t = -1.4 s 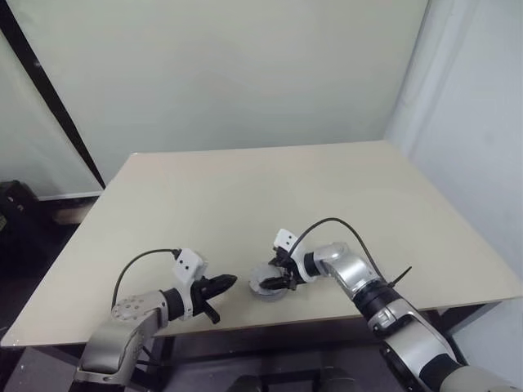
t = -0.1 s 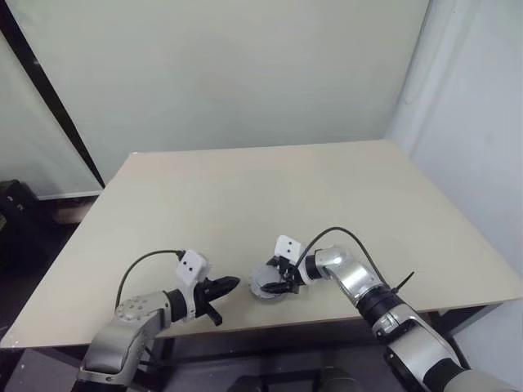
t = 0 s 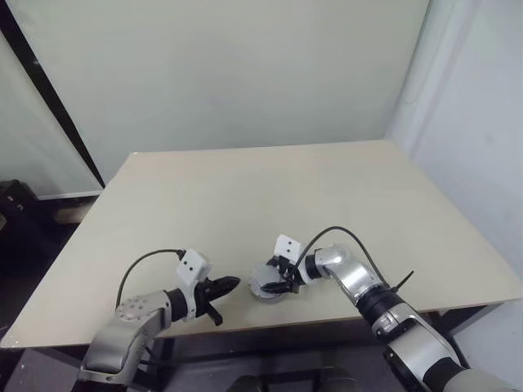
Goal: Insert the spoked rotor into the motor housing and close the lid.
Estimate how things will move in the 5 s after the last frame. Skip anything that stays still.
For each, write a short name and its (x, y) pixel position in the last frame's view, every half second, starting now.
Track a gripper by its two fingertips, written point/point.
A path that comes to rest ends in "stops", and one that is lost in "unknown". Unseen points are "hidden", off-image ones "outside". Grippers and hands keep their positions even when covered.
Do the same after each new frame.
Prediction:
left gripper: (241, 279)/(235, 278) (245, 279)/(239, 277) (249, 279)/(243, 277) (253, 279)/(246, 277) (253, 281)/(247, 278) (253, 281)/(247, 278) (247, 276)/(241, 274) (237, 272)/(230, 270) (237, 273)/(230, 271) (240, 274)/(233, 272) (245, 276)/(239, 274)

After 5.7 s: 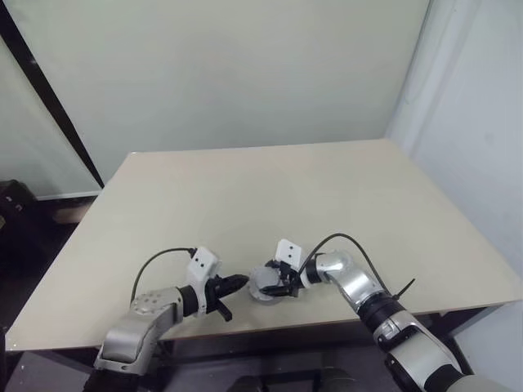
grey motor lid: (268, 283) (268, 283) (269, 282) (272, 282) (273, 282) (273, 282) (273, 282) (271, 280) (267, 279) (263, 280) (257, 279)
left gripper: (249, 278)/(243, 276) (253, 289)/(247, 287) (252, 287)/(246, 285) (255, 286)/(249, 283) (255, 285)/(250, 283) (256, 285)/(250, 283) (256, 285)/(251, 283) (256, 285)/(250, 283) (256, 287)/(248, 283) (254, 285)/(237, 277) (237, 264)/(220, 265)
right gripper: (259, 291)/(265, 265) (259, 291)/(265, 265) (260, 290)/(265, 265) (262, 291)/(269, 264) (262, 271)/(274, 252) (269, 260)/(284, 259) (278, 268)/(293, 279) (275, 270)/(287, 282) (277, 271)/(282, 279) (274, 273)/(279, 280) (269, 271)/(274, 279)

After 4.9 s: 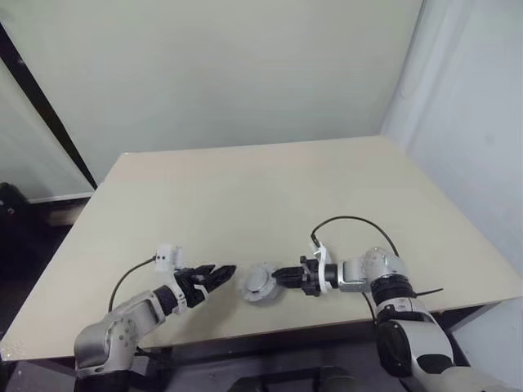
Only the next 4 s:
grey motor lid: (260, 282) (247, 265) (249, 263) (251, 260) (237, 252) (180, 245) (161, 246) (155, 254) (154, 258)
grey motor housing: (262, 286) (249, 269) (250, 267) (251, 264) (237, 255) (182, 248) (162, 249) (156, 257) (155, 261)
left gripper: (237, 265)/(216, 265) (239, 256)/(235, 263) (242, 253)/(238, 261) (245, 249)/(241, 259) (230, 242)/(227, 252) (183, 238)/(181, 249) (169, 240)/(167, 252) (166, 249)/(158, 260) (158, 252)/(155, 264)
right gripper: (271, 274)/(275, 282) (261, 259)/(266, 267) (262, 254)/(268, 263) (262, 250)/(270, 260) (264, 236)/(271, 244) (260, 260)/(273, 240) (259, 271)/(273, 243) (262, 272)/(275, 245) (262, 274)/(275, 246)

